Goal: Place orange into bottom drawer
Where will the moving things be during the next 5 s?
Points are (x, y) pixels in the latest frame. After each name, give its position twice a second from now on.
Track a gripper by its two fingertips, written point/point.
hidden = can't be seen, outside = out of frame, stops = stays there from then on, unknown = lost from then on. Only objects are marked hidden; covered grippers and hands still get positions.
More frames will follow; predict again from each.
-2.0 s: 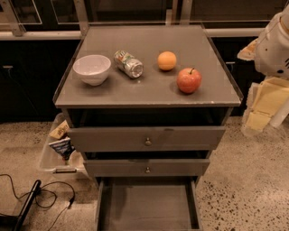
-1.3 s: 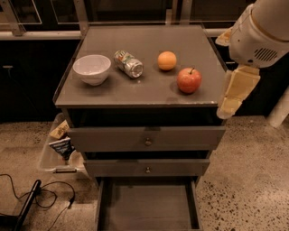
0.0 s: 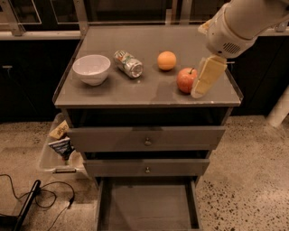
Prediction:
robot gripper: (195, 96)/(199, 30) (185, 89)/(192, 31) (174, 81)/(185, 33) (165, 78)/(179, 37) (160, 81)/(176, 48) (156, 79)/(171, 48) (152, 78)/(165, 47) (153, 77)/(165, 49) (154, 76)/(164, 51) (155, 73)/(164, 52) (156, 70)/(163, 54)

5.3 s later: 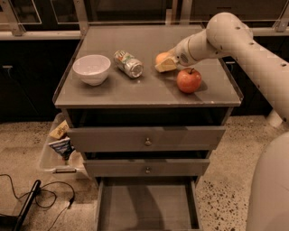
orange: (165, 61) (164, 59) (163, 56) (175, 52) (188, 54) (199, 73) (207, 97) (211, 111) (209, 127) (199, 148) (182, 174)
robot gripper: (157, 69)/(162, 55) (157, 67)/(162, 53) (157, 65)/(162, 50) (169, 63)/(174, 45) (182, 66)/(187, 45) (192, 85)/(196, 62) (201, 111)/(204, 84) (205, 125)/(207, 98) (202, 141)/(205, 114) (193, 161)/(196, 135) (176, 185)/(181, 162)

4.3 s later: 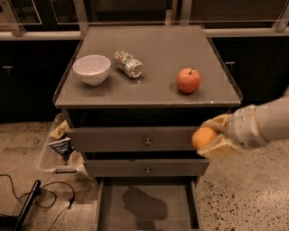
orange: (205, 139) (188, 165) (179, 176) (171, 184) (157, 197) (156, 201) (155, 202) (156, 201) (161, 197) (164, 193) (164, 193)
robot gripper: (198, 153)/(201, 126) (182, 177)/(186, 153) (172, 188)/(177, 165) (164, 194)/(169, 172) (151, 206)/(156, 186) (150, 210)/(156, 191) (149, 211)/(155, 193) (151, 210)/(156, 192) (155, 205)/(161, 188) (159, 201)/(165, 185) (159, 201)/(164, 185)

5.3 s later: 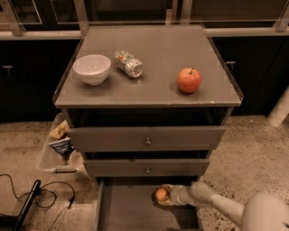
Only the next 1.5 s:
orange: (163, 194) (157, 200) (156, 201) (156, 202)
robot gripper: (158, 202)/(162, 186) (153, 208)/(157, 191) (152, 209)/(155, 192) (152, 210)/(155, 192)

